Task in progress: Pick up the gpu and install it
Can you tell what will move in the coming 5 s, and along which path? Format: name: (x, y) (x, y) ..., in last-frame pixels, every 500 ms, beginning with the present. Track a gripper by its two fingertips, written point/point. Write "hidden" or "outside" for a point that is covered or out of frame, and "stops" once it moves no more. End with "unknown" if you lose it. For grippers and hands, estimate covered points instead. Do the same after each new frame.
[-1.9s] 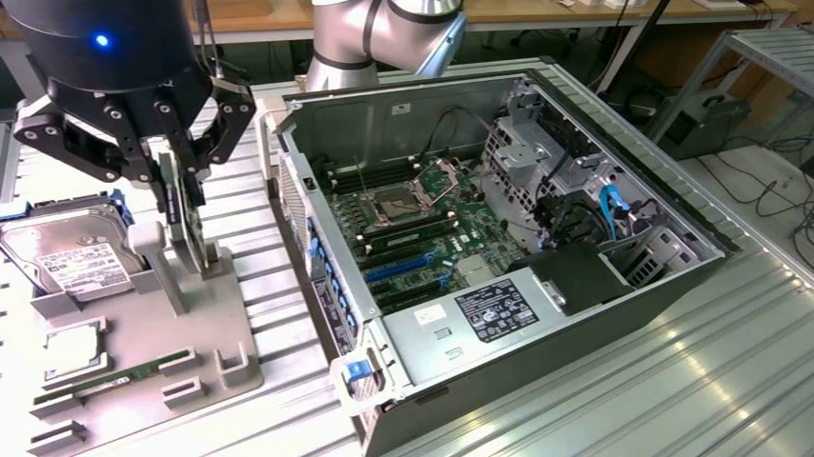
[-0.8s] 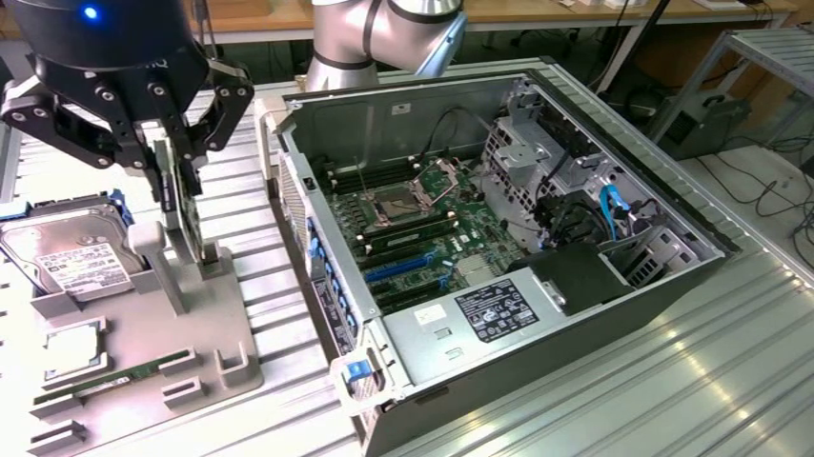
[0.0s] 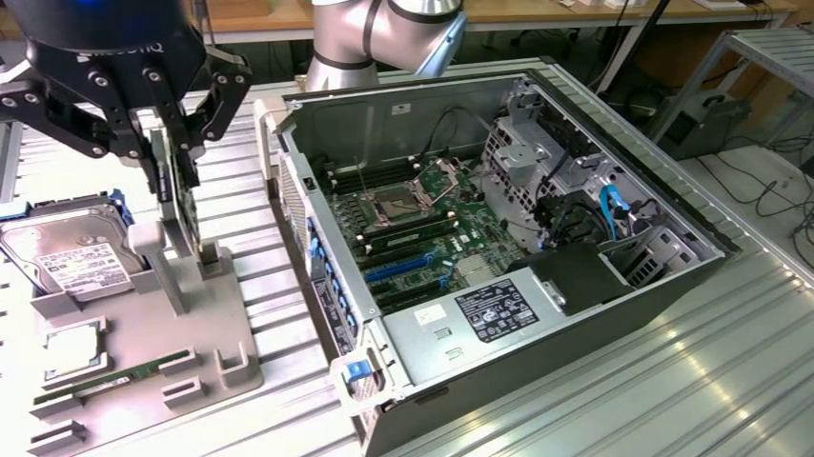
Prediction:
green graphics card with black fan: (178, 196) (174, 187) (170, 178) (167, 169) (163, 159) (160, 150) (159, 146) (160, 146) (164, 144) (169, 143) (176, 142)
gripper: (188, 178)/(163, 182) (186, 172)/(160, 176) (184, 164)/(157, 169) (181, 157)/(154, 161) (179, 151)/(152, 156) (175, 139)/(147, 143) (174, 136)/(146, 140) (176, 136)/(148, 140) (179, 135)/(151, 139) (183, 135)/(155, 139) (190, 134)/(162, 138)

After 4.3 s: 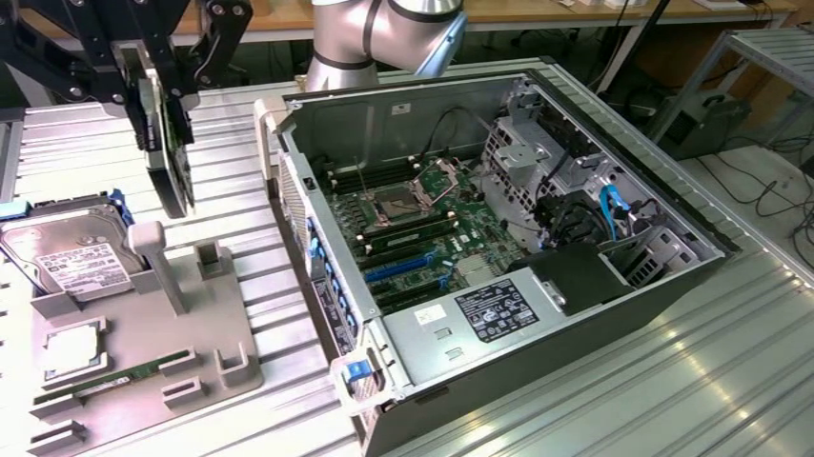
green graphics card with black fan: (167, 143) (174, 142) (181, 141) (188, 140) (195, 138) (205, 136) (215, 134) (226, 132) (237, 130) (247, 129) (257, 127)
gripper: (181, 135)/(153, 139) (187, 134)/(159, 138) (194, 133)/(166, 137) (200, 132)/(173, 136) (208, 131)/(181, 135) (219, 130)/(192, 134) (228, 129)/(202, 132) (237, 127)/(211, 131) (249, 126)/(223, 129) (258, 124)/(233, 128) (267, 123)/(242, 127)

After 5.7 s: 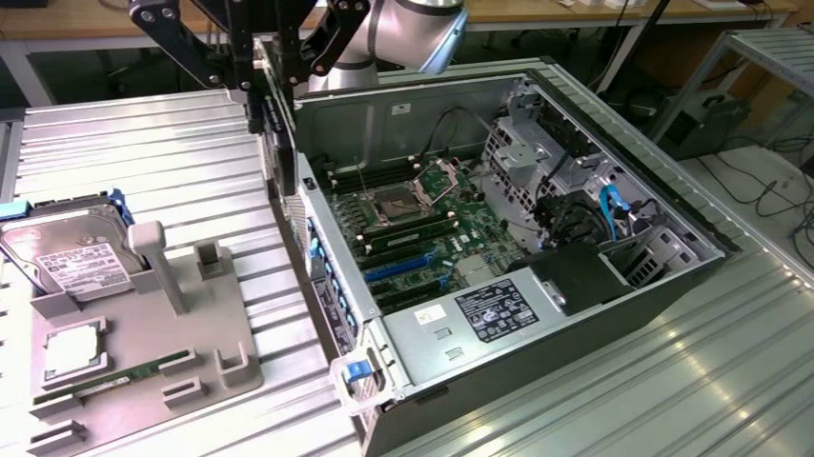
green graphics card with black fan: (279, 123) (291, 122) (303, 120) (315, 118) (327, 116) (339, 115) (349, 113) (359, 111) (369, 110) (378, 109) (388, 108)
gripper: (284, 121)/(260, 124) (295, 119)/(272, 122) (308, 117)/(285, 121) (320, 116)/(297, 119) (329, 114)/(308, 117) (338, 113)/(316, 116) (351, 111)/(330, 114) (362, 110)/(342, 113) (371, 108)/(350, 111) (379, 107)/(359, 110) (387, 106)/(368, 109)

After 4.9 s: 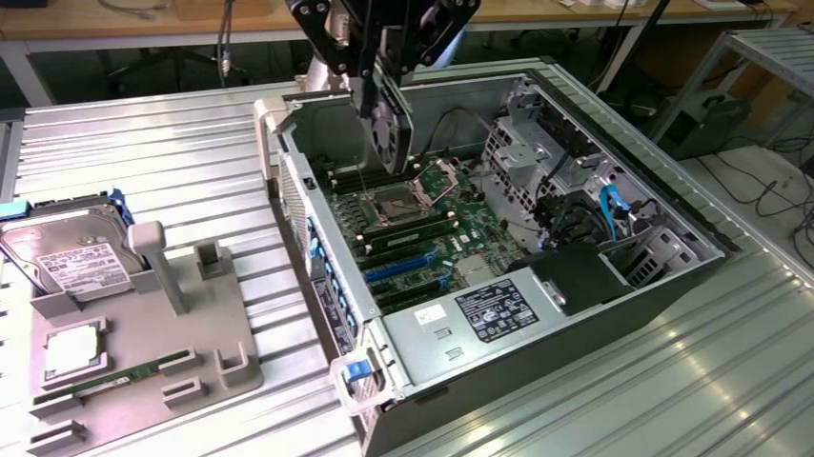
green graphics card with black fan: (385, 108) (396, 106) (407, 104) (418, 103) (427, 101) (436, 99) (444, 98) (452, 96) (461, 95) (472, 89) (488, 76)
gripper: (386, 106)/(366, 109) (395, 105)/(375, 108) (405, 104)/(386, 106) (418, 102)/(400, 105) (428, 100)/(410, 103) (438, 99)/(420, 102) (449, 97)/(432, 100) (461, 95)/(444, 97) (467, 94)/(450, 96) (475, 92)/(458, 94) (497, 79)/(482, 81)

